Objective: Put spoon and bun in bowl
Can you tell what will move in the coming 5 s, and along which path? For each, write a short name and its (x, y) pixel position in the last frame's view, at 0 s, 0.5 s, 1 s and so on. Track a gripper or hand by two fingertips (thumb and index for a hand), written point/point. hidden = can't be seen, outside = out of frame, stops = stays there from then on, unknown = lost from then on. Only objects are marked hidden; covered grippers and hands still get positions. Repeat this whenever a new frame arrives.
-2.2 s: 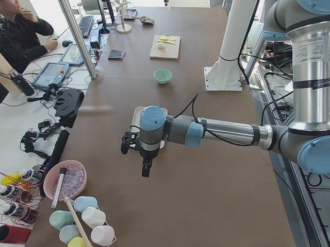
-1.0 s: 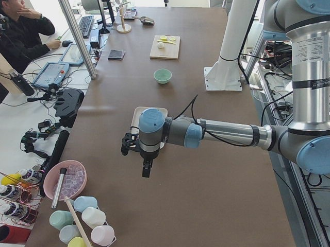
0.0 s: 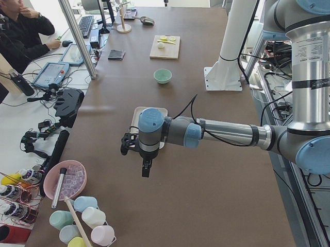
white spoon: hidden hidden hidden hidden hidden (154, 117) (154, 117) (154, 117) (154, 116) (154, 111) (153, 99)
hand on the left: (21, 11)/(19, 8) (20, 12)/(19, 10) (20, 13)/(18, 11) outside outside outside outside (54, 38)/(57, 37) stops
robot's left gripper: (146, 174)/(150, 156) (146, 175)/(150, 157) (141, 165)/(146, 148) (133, 130)/(140, 117) (135, 119)/(142, 108) (140, 116)/(147, 106) (142, 118)/(149, 109) (144, 118)/(149, 112) (147, 117)/(149, 115) (146, 111)/(148, 109) (142, 92)/(143, 90)
robot's right gripper: (166, 8)/(167, 4) (166, 8)/(167, 5) (166, 9)/(167, 5) (161, 9)/(161, 6) (159, 14)/(158, 11) (159, 20)/(157, 17) (159, 24)/(157, 21) (158, 26)/(157, 23) (159, 26)/(157, 23) (159, 28)/(157, 25) (161, 38)/(160, 34)

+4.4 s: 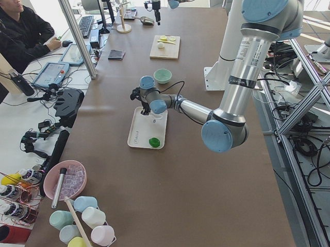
white spoon: (154, 115) (153, 103) (152, 91) (151, 79) (154, 74) (157, 70) (158, 73) (159, 76) (159, 77) hidden hidden
white bun: (160, 45) (160, 45) (160, 45) (160, 45) hidden hidden hidden hidden hidden (163, 54) (162, 59)
robot's left gripper: (147, 114)/(149, 113) (143, 98)/(144, 96) (142, 84)/(143, 82) (145, 81)/(145, 79) (148, 77)/(149, 75) (152, 71)/(152, 69) (151, 72)/(151, 70) (155, 73)/(155, 71) (152, 76)/(153, 66) (135, 89)/(140, 80) (125, 105)/(131, 95)
robot's right gripper: (159, 27)/(157, 23) (160, 35)/(159, 31) (162, 44)/(161, 40) (162, 48)/(160, 44) (161, 46)/(161, 45) (161, 44)/(161, 43) (161, 44)/(161, 43) (161, 44)/(161, 43) (161, 46)/(161, 45) (163, 54)/(163, 54) (162, 62)/(162, 62)

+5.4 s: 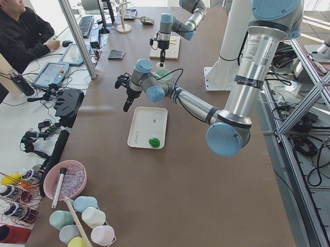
white bun: (160, 65) (160, 68) (163, 72) (166, 76) stops
robot's left gripper: (125, 111)/(131, 101) (125, 112)/(131, 102) (125, 113)/(131, 103) (125, 113)/(131, 103) (123, 113)/(129, 103) (120, 120)/(126, 109) (119, 147)/(125, 133) (126, 168)/(131, 151) (134, 173)/(137, 155) (132, 170)/(136, 153) (131, 169)/(136, 152)
robot's right gripper: (161, 67)/(161, 67) (160, 70)/(160, 69) (160, 70)/(160, 67) (161, 66)/(161, 62) (159, 53)/(159, 49) (159, 37)/(159, 32) (158, 21)/(158, 16) (163, 13)/(164, 9) (165, 11)/(167, 7) (165, 7)/(167, 2) (165, 7)/(167, 2)

